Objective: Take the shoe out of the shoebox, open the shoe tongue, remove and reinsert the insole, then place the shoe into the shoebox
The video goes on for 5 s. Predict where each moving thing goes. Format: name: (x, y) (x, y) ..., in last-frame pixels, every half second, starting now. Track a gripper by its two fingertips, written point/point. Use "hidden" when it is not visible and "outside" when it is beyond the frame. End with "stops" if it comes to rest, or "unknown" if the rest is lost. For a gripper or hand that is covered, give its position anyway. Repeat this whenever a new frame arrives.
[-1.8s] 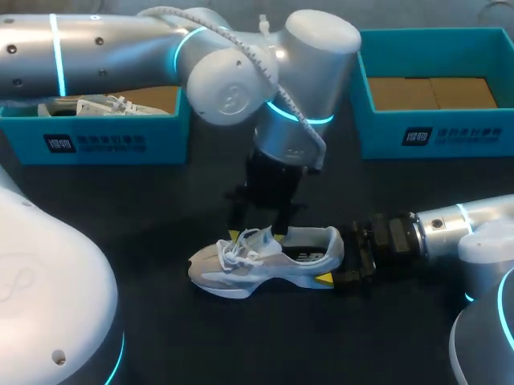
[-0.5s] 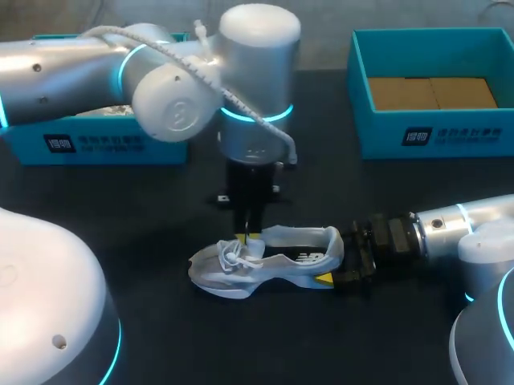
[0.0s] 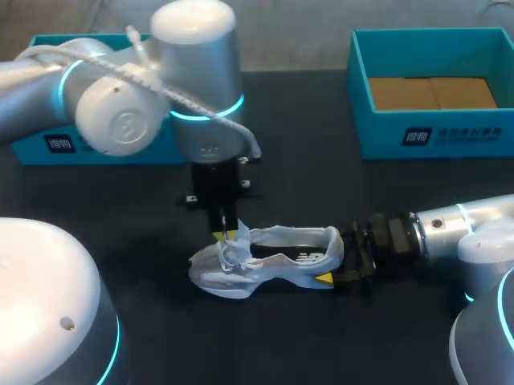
robot's left gripper: (224, 238)/(226, 238) (200, 243)/(202, 242) (191, 253)/(193, 252) (188, 251)/(196, 249) (179, 237)/(200, 233) (196, 223)/(196, 223) (214, 220)/(214, 220) (231, 216)/(231, 216) (244, 212)/(244, 212) (267, 217)/(267, 217) (291, 227)/(291, 227)

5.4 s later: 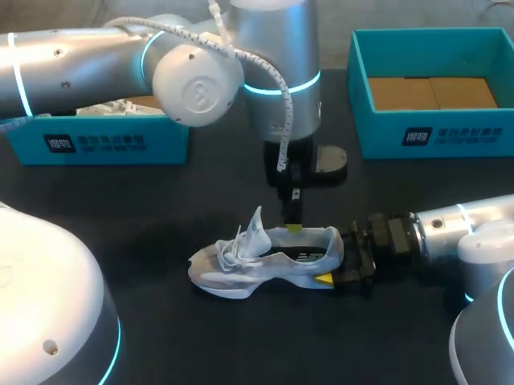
robot's left gripper: (296, 229)/(296, 230) (296, 236)/(296, 237) (297, 244)/(297, 245) (290, 260)/(290, 260) (285, 267)/(285, 268) (283, 273)/(283, 274) (286, 272)/(286, 273) (290, 263)/(289, 274) (290, 257)/(290, 269) (289, 251)/(289, 261) (290, 247)/(290, 251)

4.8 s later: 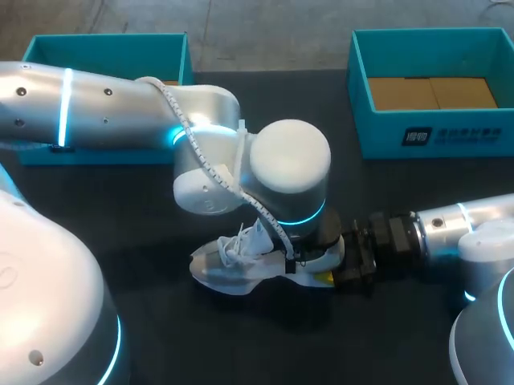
robot's left gripper: (290, 248)/(290, 252) (291, 247)/(291, 251) (288, 240)/(288, 243) (286, 239)/(285, 242) (286, 241)/(285, 244) (285, 237)/(284, 244) (295, 233)/(292, 248) (294, 241)/(292, 260) (301, 246)/(299, 266) (307, 246)/(307, 266) (312, 245)/(313, 264)

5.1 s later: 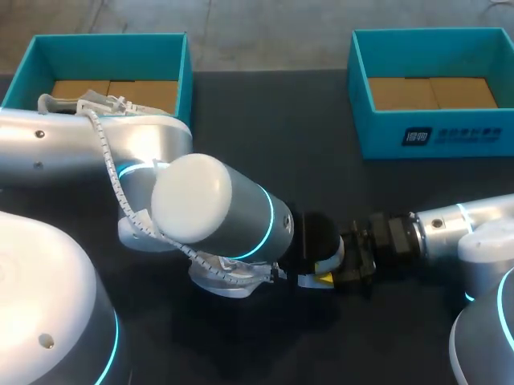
blue and black insole: (276, 253) (276, 252) (281, 252) (286, 252) (287, 252) (287, 252) (286, 250) (286, 247) (287, 246) (290, 245) (299, 241)
robot's left gripper: (313, 244)/(314, 262) (314, 243)/(315, 255) (318, 247)/(319, 249) (324, 246)/(324, 250) (317, 241)/(319, 263) (316, 241)/(319, 261) (316, 234)/(319, 254) (317, 233)/(320, 251) (319, 238)/(320, 241) (320, 242)/(321, 245) (327, 237)/(328, 240)

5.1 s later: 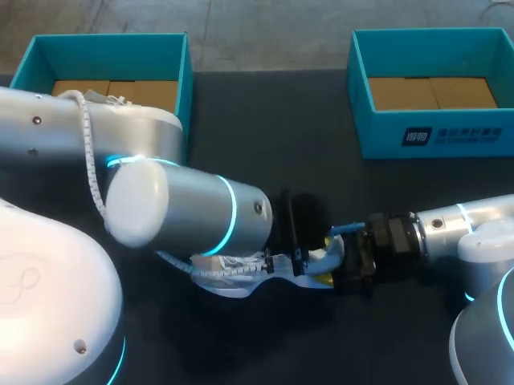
blue and black insole: (300, 241) (305, 228) (310, 221) (309, 206) (308, 192) (308, 177) (304, 165) (301, 165) (307, 150) (311, 127) (309, 122)
robot's left gripper: (328, 235)/(329, 237) (331, 217)/(332, 220) (336, 209)/(336, 212) (338, 192)/(339, 195) (346, 164)/(346, 167) (334, 159)/(334, 161) (330, 143)/(328, 145) (322, 146)/(321, 148) (328, 120)/(327, 122) (326, 86)/(325, 88) (321, 85)/(320, 88)

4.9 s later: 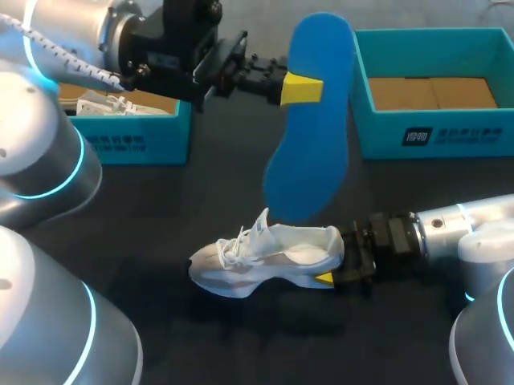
blue and black insole: (310, 122) (304, 119) (292, 116) (272, 132) (262, 153) (260, 149) stops
robot's left gripper: (323, 86)/(322, 88) (317, 80)/(316, 82) (305, 74)/(304, 76) (282, 93)/(281, 94) (269, 114)/(268, 115) (265, 109)/(264, 111) stops
robot's right gripper: (313, 277)/(308, 244) (313, 277)/(308, 244) (313, 277)/(308, 244) (313, 277)/(308, 244) (313, 277)/(308, 244) (313, 277)/(308, 244) (313, 277)/(308, 244) (314, 278)/(309, 241) (328, 278)/(322, 240) (344, 274)/(337, 236) (351, 276)/(341, 237)

